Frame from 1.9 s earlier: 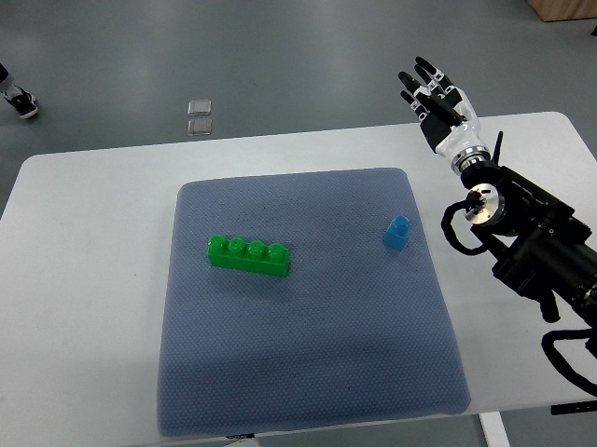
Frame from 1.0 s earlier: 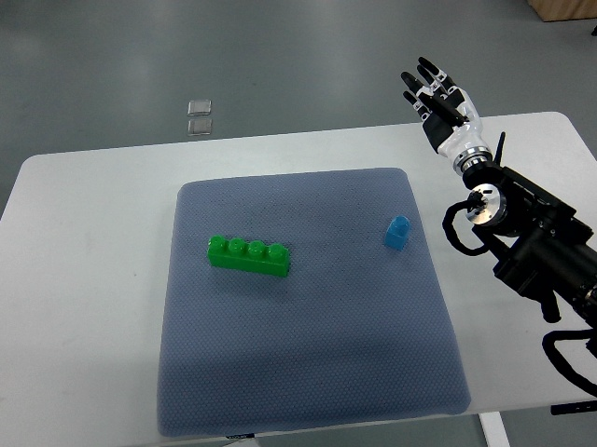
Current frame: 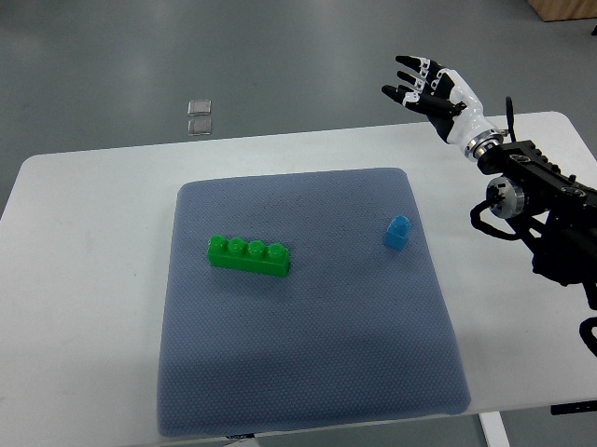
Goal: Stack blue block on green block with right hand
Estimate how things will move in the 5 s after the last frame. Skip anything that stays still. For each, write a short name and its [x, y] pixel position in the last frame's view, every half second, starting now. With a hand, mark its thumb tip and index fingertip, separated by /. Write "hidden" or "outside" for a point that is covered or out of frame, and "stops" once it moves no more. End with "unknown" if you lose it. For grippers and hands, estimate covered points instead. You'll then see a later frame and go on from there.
white and black robot hand: [383, 89]/[396, 59] [379, 148]/[363, 114] [391, 189]/[359, 160] [409, 213]/[372, 192] [415, 228]/[378, 208] [416, 238]/[379, 218] [415, 244]/[379, 224] [412, 243]/[377, 224] [409, 241]/[377, 224] [405, 238]/[377, 225] [401, 236]/[378, 226]

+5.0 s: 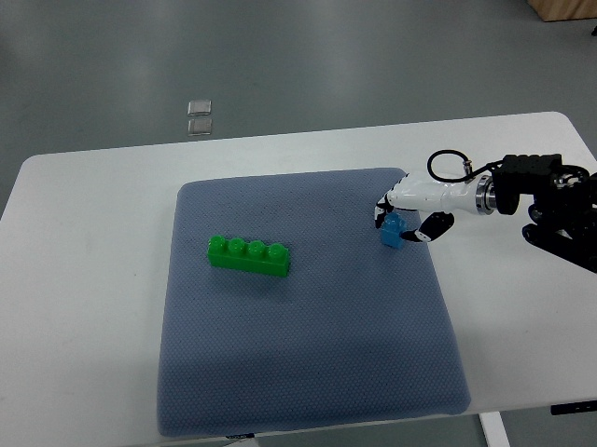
small blue block: [393, 230] [392, 230] [360, 206] [277, 212] [254, 232] [243, 239] [245, 242] [249, 242] [252, 242] [251, 247] [251, 249]
white and black robot hand: [401, 236]/[378, 226] [400, 235]/[378, 227] [369, 210]/[345, 204] [288, 216]/[260, 213] [265, 233]/[237, 233] [255, 240]/[227, 241] [256, 244]/[229, 245] [259, 244]/[232, 245] [262, 243]/[235, 244] [261, 248]/[235, 249] [261, 251]/[235, 251]

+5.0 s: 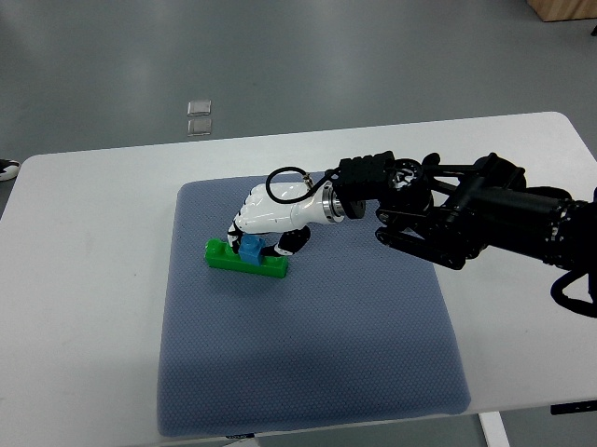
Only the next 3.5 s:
white and black robot hand: [261, 251]/[235, 251] [266, 250]/[234, 246] [275, 249]/[238, 239] [290, 216]/[250, 200] [327, 155]/[311, 129] [363, 95]/[372, 58] [369, 94]/[381, 68] [373, 94]/[386, 75]

